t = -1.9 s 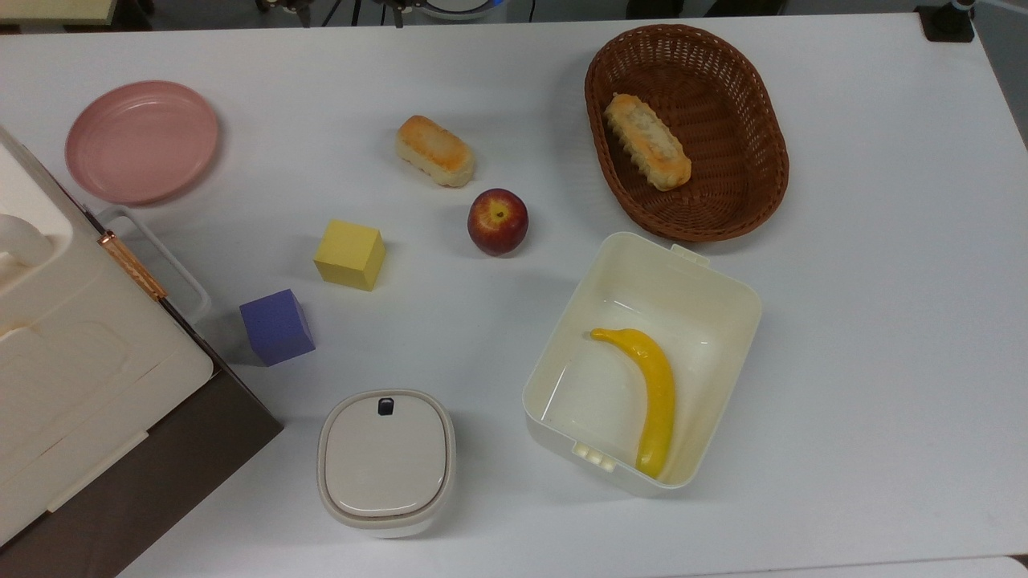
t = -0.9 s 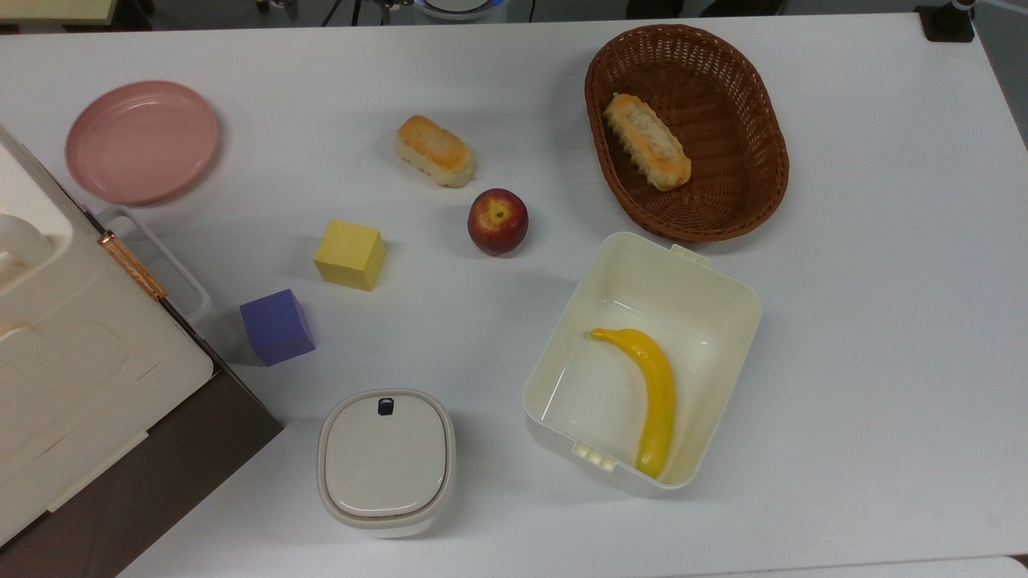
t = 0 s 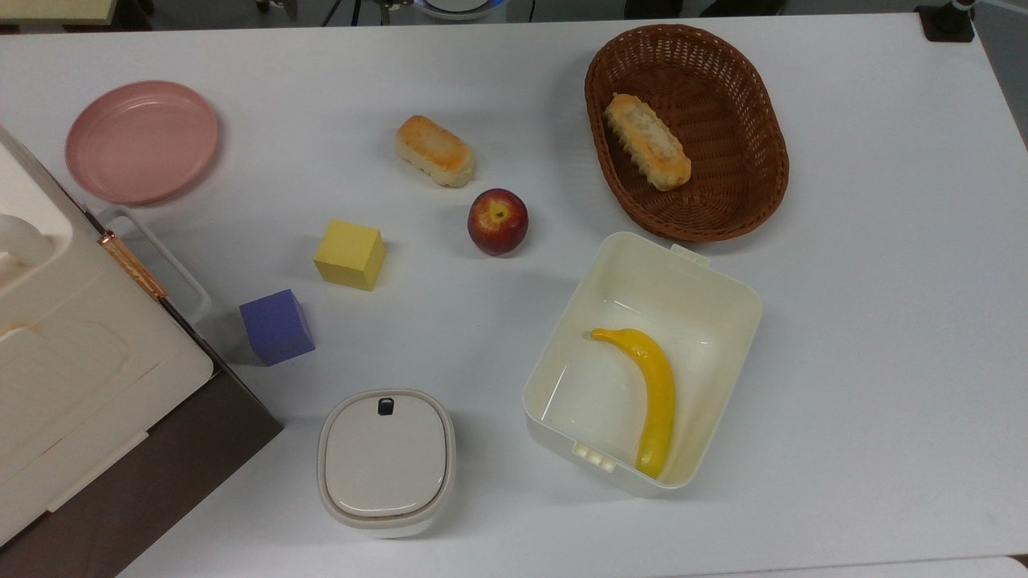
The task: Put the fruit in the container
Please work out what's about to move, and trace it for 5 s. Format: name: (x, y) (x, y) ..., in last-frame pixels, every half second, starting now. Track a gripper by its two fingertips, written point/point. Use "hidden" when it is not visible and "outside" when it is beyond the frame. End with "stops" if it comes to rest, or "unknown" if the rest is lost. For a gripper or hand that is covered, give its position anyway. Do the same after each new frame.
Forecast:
gripper: (298, 13)/(383, 16) (300, 12)/(385, 15) outside outside outside/(358, 4) (256, 21)/(345, 31) (236, 28)/(325, 40) (217, 27)/(307, 41) (215, 34)/(306, 48) (265, 62)/(352, 70) (402, 129)/(479, 123)

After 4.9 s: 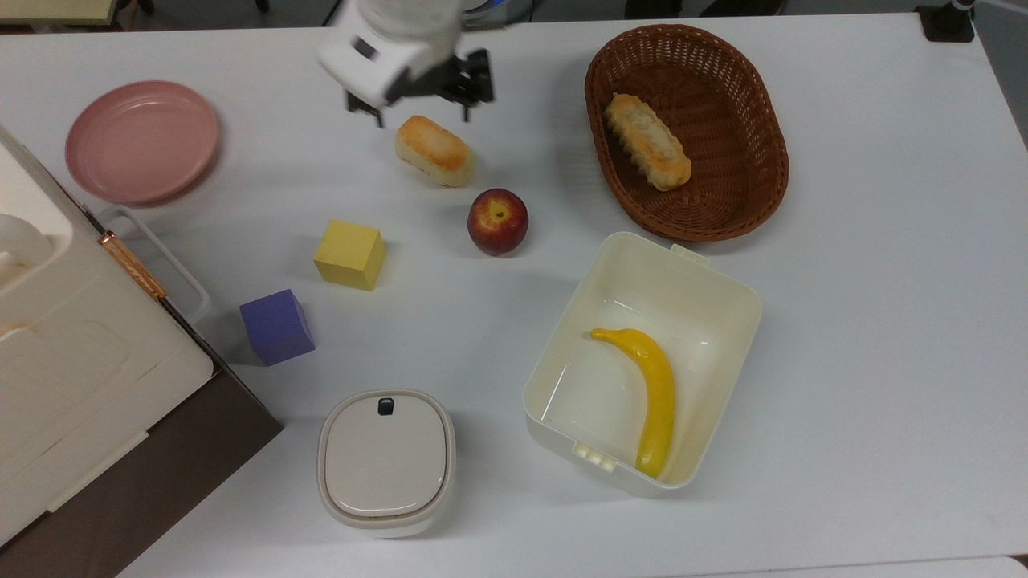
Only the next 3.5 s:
red apple: (498, 222) (498, 222) (503, 222) (490, 193) (525, 199) (602, 272) (591, 393) (589, 393)
gripper: (383, 119)/(461, 114) (462, 190)/(532, 189) (475, 224)/(539, 221) (459, 198)/(520, 198) (492, 201)/(568, 202) (576, 279)/(648, 275) (561, 273)/(646, 270) (386, 143)/(476, 159)

